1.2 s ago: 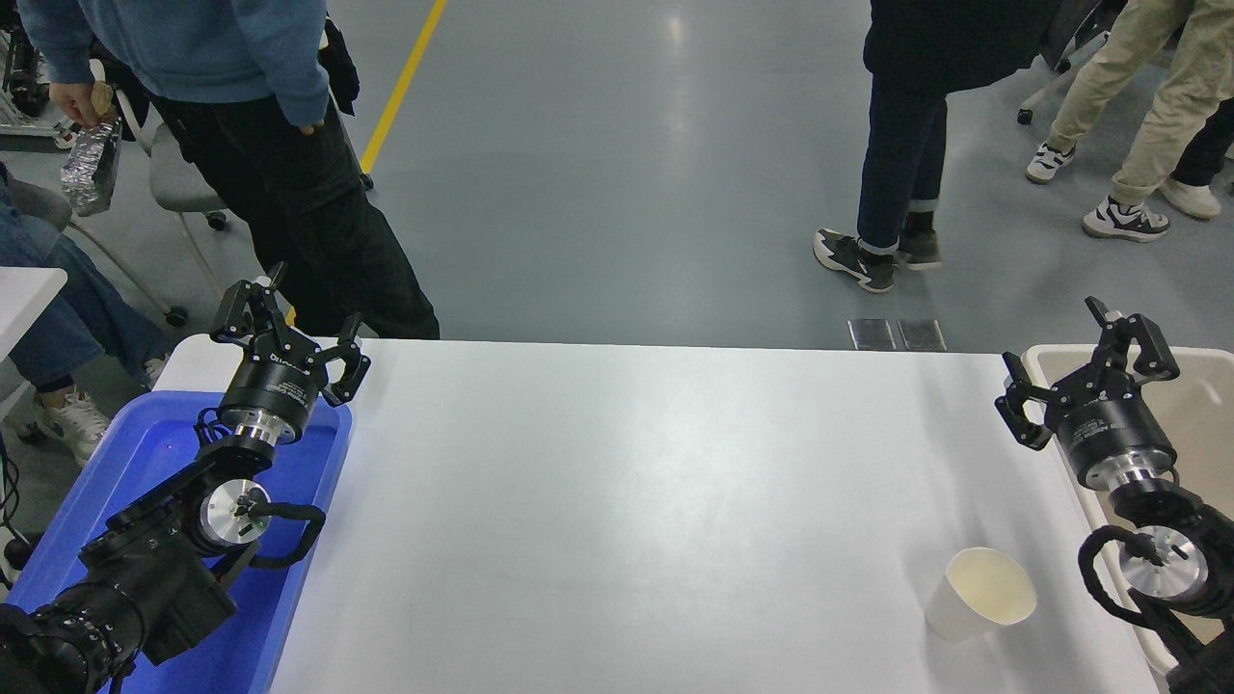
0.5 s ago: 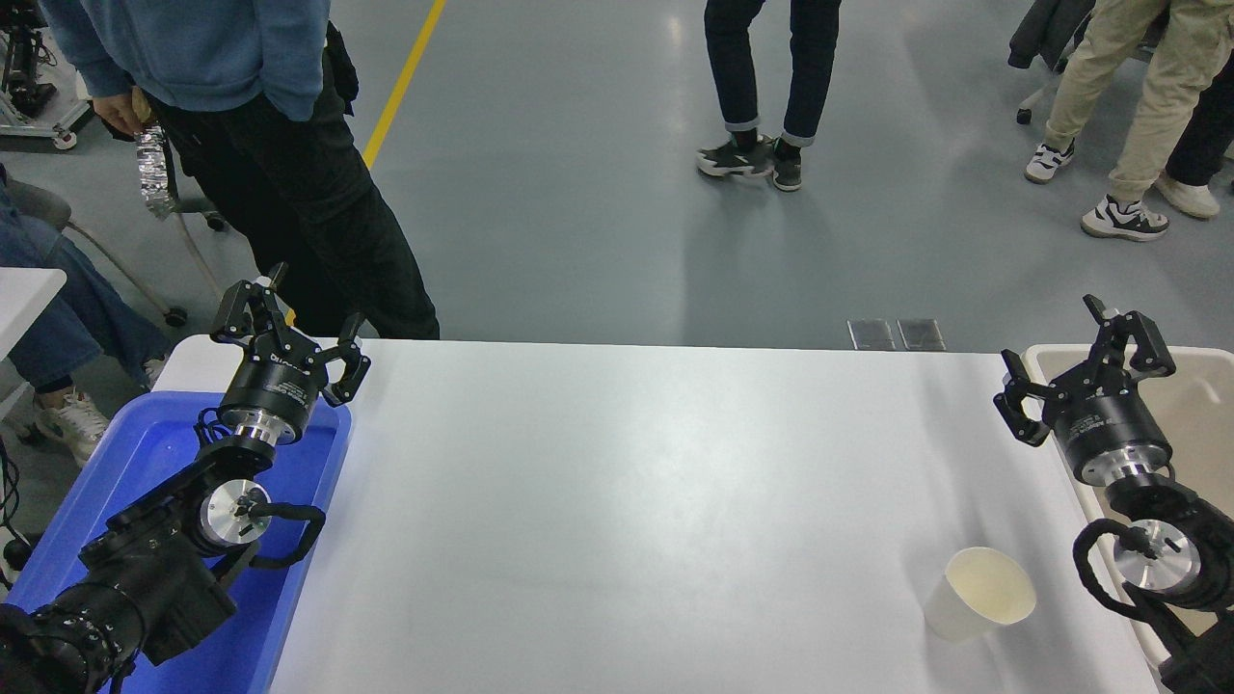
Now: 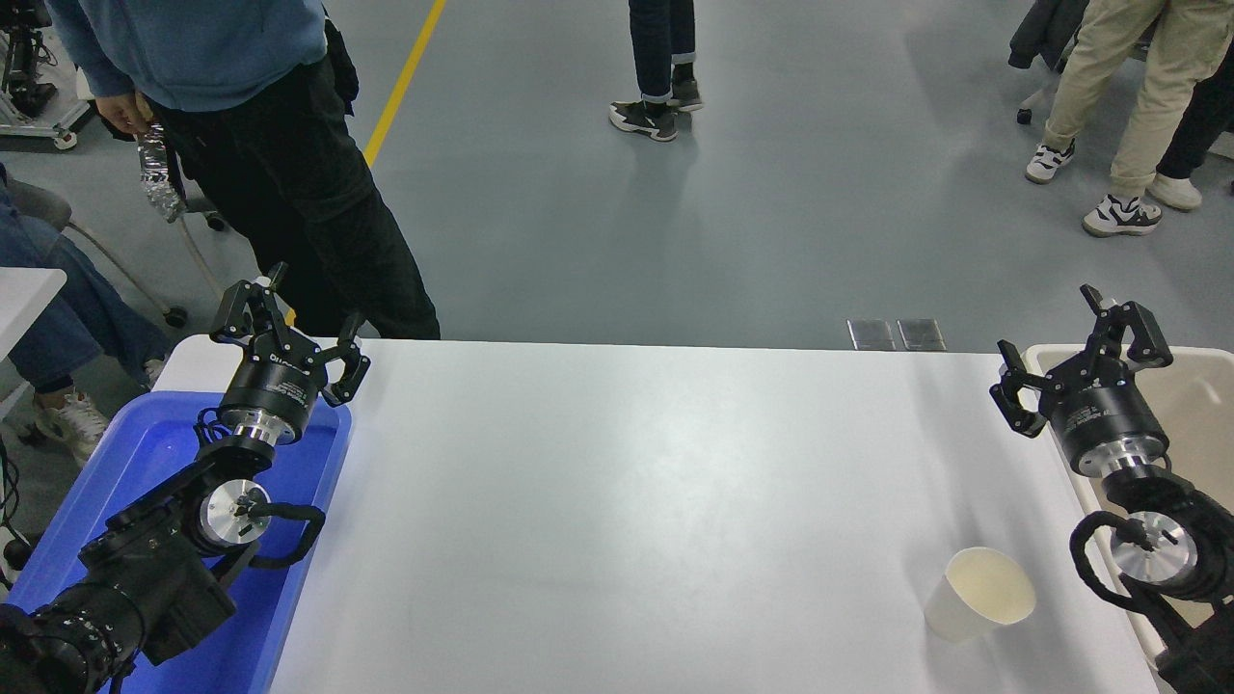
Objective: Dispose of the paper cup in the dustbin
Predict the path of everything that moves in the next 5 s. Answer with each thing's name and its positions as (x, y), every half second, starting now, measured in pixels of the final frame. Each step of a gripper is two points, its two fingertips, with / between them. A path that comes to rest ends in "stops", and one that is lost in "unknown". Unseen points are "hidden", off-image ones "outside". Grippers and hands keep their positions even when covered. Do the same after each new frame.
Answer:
white paper cup: (979, 594) (979, 594) (979, 594) (979, 594) (979, 594) (979, 594) (979, 594) (979, 594) (979, 594) (975, 591) (980, 559)
right gripper: (1003, 345)/(1086, 289) (1005, 341)/(1087, 285) (1006, 344)/(1071, 271) (1007, 386)/(1006, 313) (1028, 440)/(983, 405) (1015, 530)/(988, 522) (1023, 577)/(1000, 575) (1003, 584)/(974, 580) (1003, 588)/(974, 584) (1001, 578)/(989, 572) (1015, 553)/(1003, 548)

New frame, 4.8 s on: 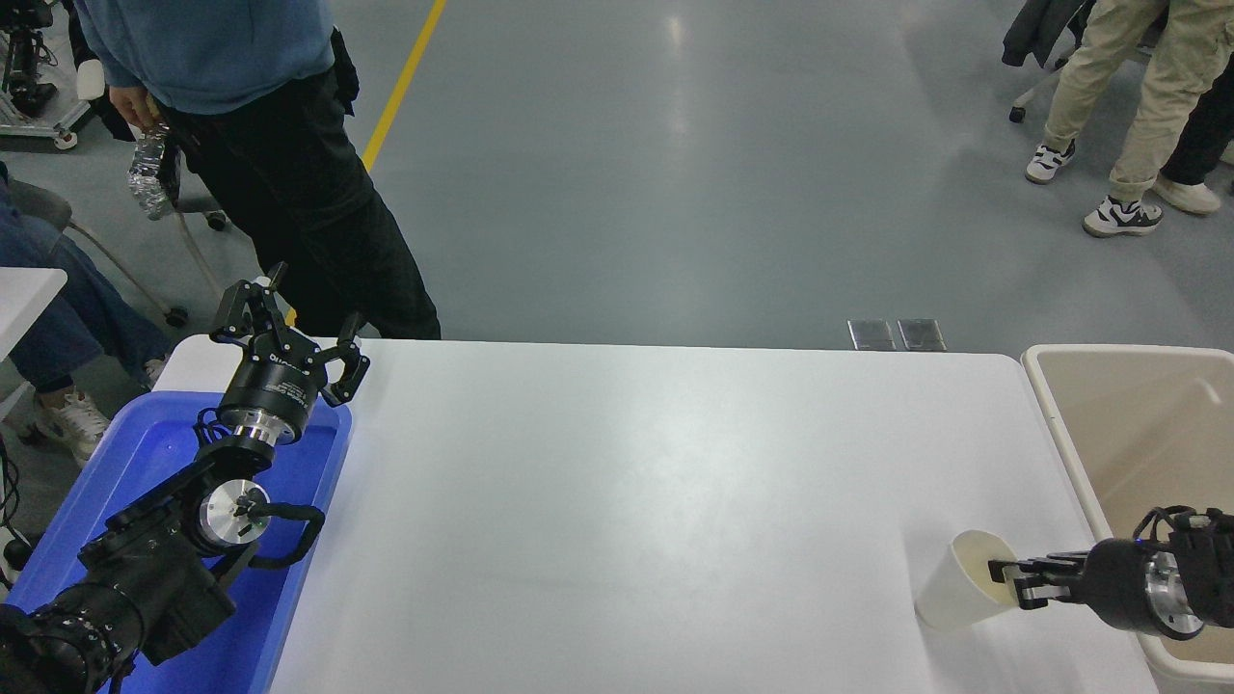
white paper cup: (968, 580) (995, 535) (1065, 453) (1119, 370) (1170, 326) (1224, 362) (1232, 414) (1232, 445) hidden (1224, 484) (1200, 520)
right gripper: (1003, 574)/(991, 569) (1029, 529)/(1018, 523) (1107, 451)/(1093, 443) (1165, 368)/(1152, 359) (1203, 318)/(1190, 308) outside outside outside outside outside outside

